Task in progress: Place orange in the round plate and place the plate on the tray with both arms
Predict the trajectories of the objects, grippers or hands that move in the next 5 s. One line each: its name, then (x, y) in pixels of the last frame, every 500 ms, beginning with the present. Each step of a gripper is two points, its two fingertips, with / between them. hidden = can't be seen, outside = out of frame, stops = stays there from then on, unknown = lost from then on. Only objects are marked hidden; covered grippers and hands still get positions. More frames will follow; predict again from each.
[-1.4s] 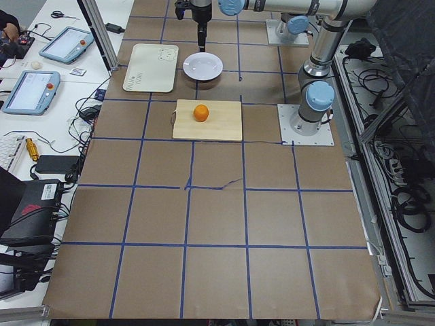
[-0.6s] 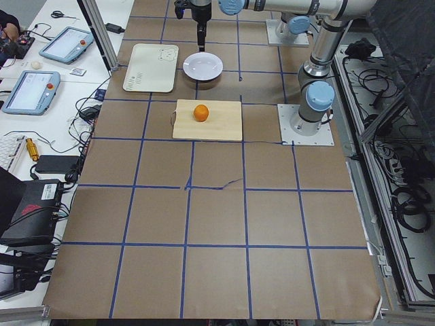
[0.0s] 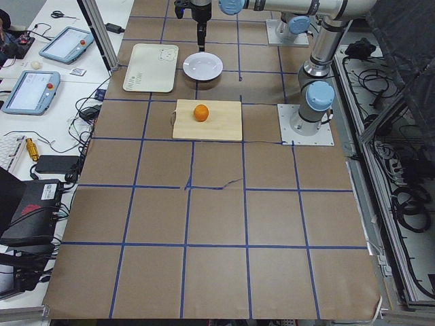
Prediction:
orange: (201, 113) (201, 113) (201, 113) (201, 113) (201, 113) (201, 113) (201, 112) (201, 97) (201, 81) (201, 69) (202, 66)
robot's left gripper: (203, 52)/(204, 38) (203, 52)/(204, 39) (203, 53)/(205, 39) (203, 60)/(204, 47) (202, 92)/(203, 78) (200, 111)/(202, 98) (201, 117)/(202, 104) (199, 114)/(200, 104) (197, 94)/(198, 83) (203, 72)/(203, 61) (205, 70)/(204, 60)

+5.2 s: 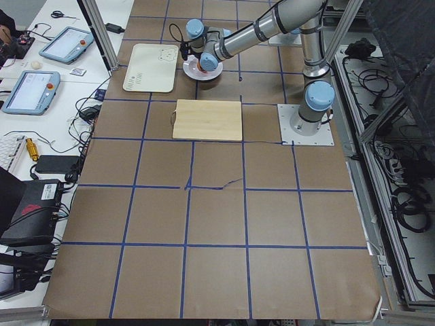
robot's left gripper: (205, 70)/(204, 59) (201, 68)/(199, 54) (201, 51)/(199, 37) (210, 39)/(210, 27) (210, 46)/(210, 33) stops
robot's right gripper: outside outside outside (201, 17)/(203, 16) (203, 36)/(204, 37) (209, 46)/(208, 49) (211, 50)/(209, 53) (211, 53)/(211, 56) (213, 54)/(212, 58) (215, 58)/(214, 61) (215, 61)/(216, 62)

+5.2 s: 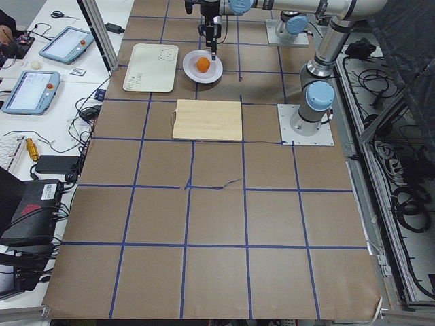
orange: (203, 65) (201, 65) (198, 66) (185, 61) (168, 55) (154, 50) (155, 55) (156, 61) (156, 65) (158, 65) (162, 62)
white round plate: (203, 67) (201, 64) (200, 61) (186, 56) (168, 49) (153, 45) (153, 51) (153, 56) (155, 60) stops
robot's right gripper: (215, 61)/(215, 61) (213, 56)/(214, 56) (213, 53)/(214, 54) (205, 43)/(206, 44) (184, 35)/(185, 35) (167, 37)/(167, 38) (166, 44)/(166, 45) (167, 49)/(167, 50) (169, 52)/(169, 52) (167, 47)/(169, 51) (163, 28)/(168, 32)

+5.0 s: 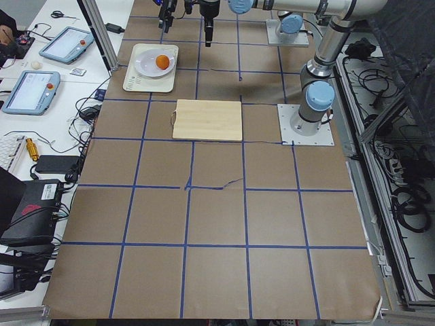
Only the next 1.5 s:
robot's right gripper: (162, 29)/(168, 34) (177, 7)/(183, 5) outside outside

